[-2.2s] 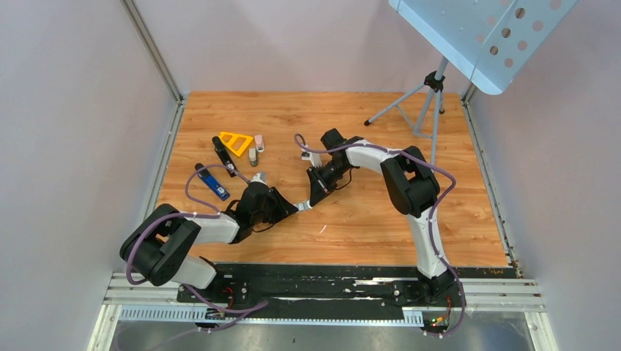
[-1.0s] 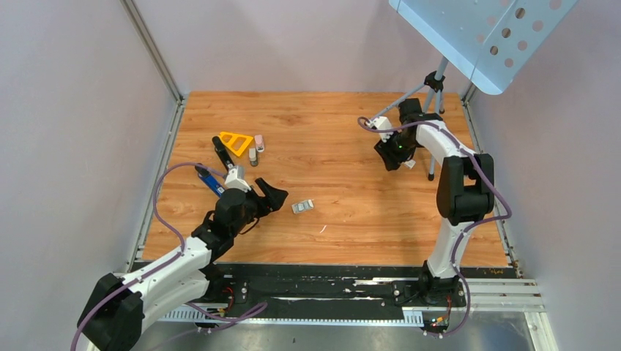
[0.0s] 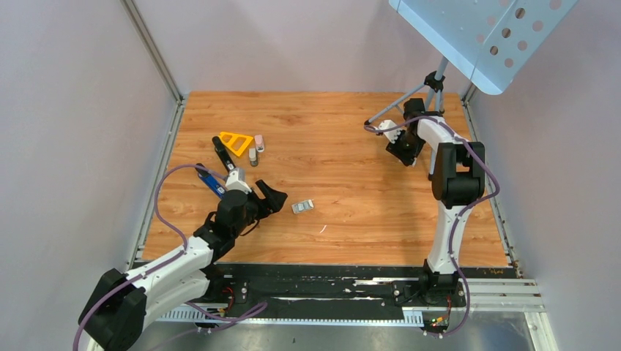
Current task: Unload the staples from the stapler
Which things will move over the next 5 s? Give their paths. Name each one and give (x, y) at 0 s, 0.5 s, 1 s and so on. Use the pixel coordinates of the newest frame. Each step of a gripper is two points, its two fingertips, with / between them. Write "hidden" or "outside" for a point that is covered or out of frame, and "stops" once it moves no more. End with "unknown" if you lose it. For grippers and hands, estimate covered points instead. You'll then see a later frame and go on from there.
white staple box sleeve: (407, 162) (398, 171) (356, 188) hidden (343, 193) (343, 193) (343, 193) (343, 193) (343, 193) (336, 196) (328, 199)
robot's left gripper: (268, 200)/(285, 193) (274, 199)/(290, 193) (277, 201)/(294, 196) (278, 204)/(294, 198) (276, 200)/(294, 194) (271, 204)/(289, 198) (271, 206)/(290, 201) (273, 206)/(291, 201) (276, 210)/(294, 204) (285, 207)/(301, 200) (285, 208)/(298, 203)
robot's right gripper: (406, 165)/(411, 157) (396, 174)/(398, 170) (353, 194)/(353, 188) (340, 200)/(339, 187) (342, 183)/(342, 160) (349, 213)/(339, 190) (343, 199)/(338, 179) (346, 201)/(343, 186) (344, 197)/(343, 189) (341, 198)/(339, 190) (330, 203)/(327, 196)

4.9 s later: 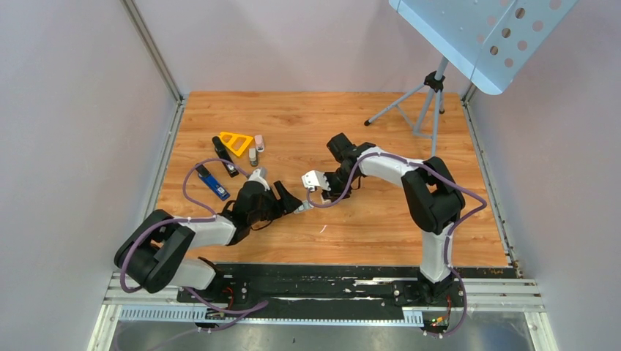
robot's left gripper: (287, 207)/(301, 201) (284, 211)/(293, 207) (288, 209)/(295, 205) (290, 208)/(296, 205) (285, 210)/(291, 208) (284, 210)/(289, 208) (288, 208)/(293, 206) stops
robot's right gripper: (332, 202)/(329, 195) (325, 204)/(322, 197) (323, 205)/(320, 198) stops

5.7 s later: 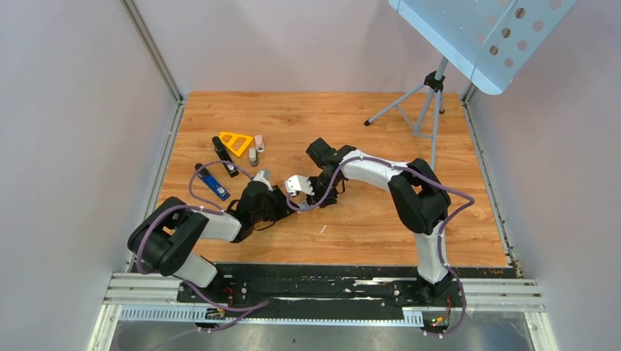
robot's left gripper: (295, 208)/(298, 206) (298, 207)/(301, 206) (300, 206)/(302, 205) (300, 206)/(303, 205) (300, 206)/(303, 205) (300, 206)/(303, 205) (301, 206)/(304, 205) (302, 207)/(305, 206) (302, 207)/(305, 206) (299, 208)/(303, 206) (281, 197)/(293, 195)
robot's right gripper: (321, 207)/(318, 198) (321, 205)/(318, 195) (321, 204)/(318, 194) (325, 204)/(321, 190) (326, 199)/(327, 187) (329, 191)/(336, 185) (329, 198)/(335, 194) (330, 199)/(332, 198) (328, 199)/(333, 197) (334, 194)/(340, 187) (339, 196)/(331, 178)

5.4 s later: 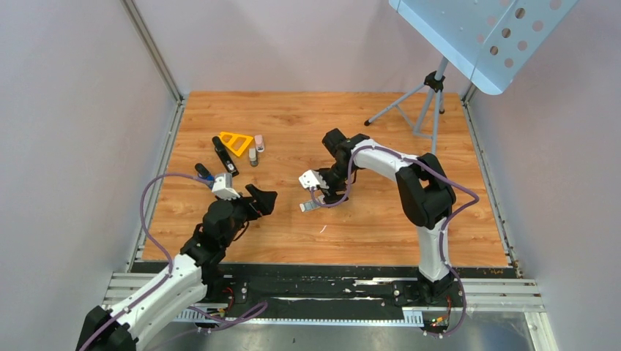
robot's right gripper: (329, 207)/(318, 190) (327, 199)/(324, 189) (334, 190)/(336, 183) (342, 188)/(352, 180) (348, 171)/(349, 171) (343, 192)/(343, 191) (340, 187)/(342, 179) (353, 194)/(336, 180) (347, 199)/(328, 188) (343, 196)/(328, 187) (344, 197)/(336, 192)

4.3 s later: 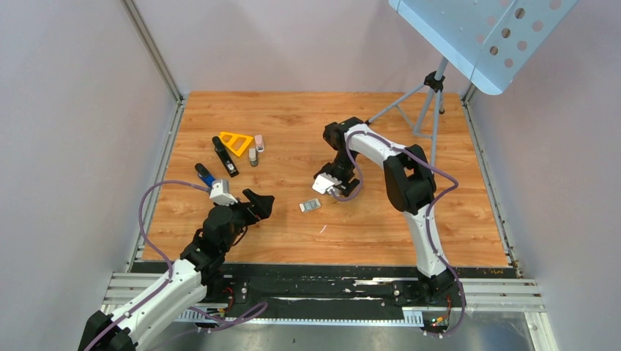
robot's left gripper: (252, 202)/(272, 196) (252, 202)/(272, 195) (253, 201)/(273, 195) (254, 201)/(273, 195) (255, 201)/(275, 195) (256, 201)/(276, 195) (255, 201)/(275, 194) (255, 200)/(274, 194) (262, 203)/(281, 197) (274, 209)/(291, 202) (286, 207)/(299, 201)
robot's right gripper: (345, 197)/(328, 188) (344, 196)/(333, 190) (344, 197)/(337, 193) (344, 197)/(336, 191) (344, 197)/(338, 190) (346, 203)/(335, 182) (334, 166)/(330, 142) (350, 197)/(335, 179) (348, 196)/(339, 185) (346, 196)/(342, 189) (337, 195)/(334, 189)

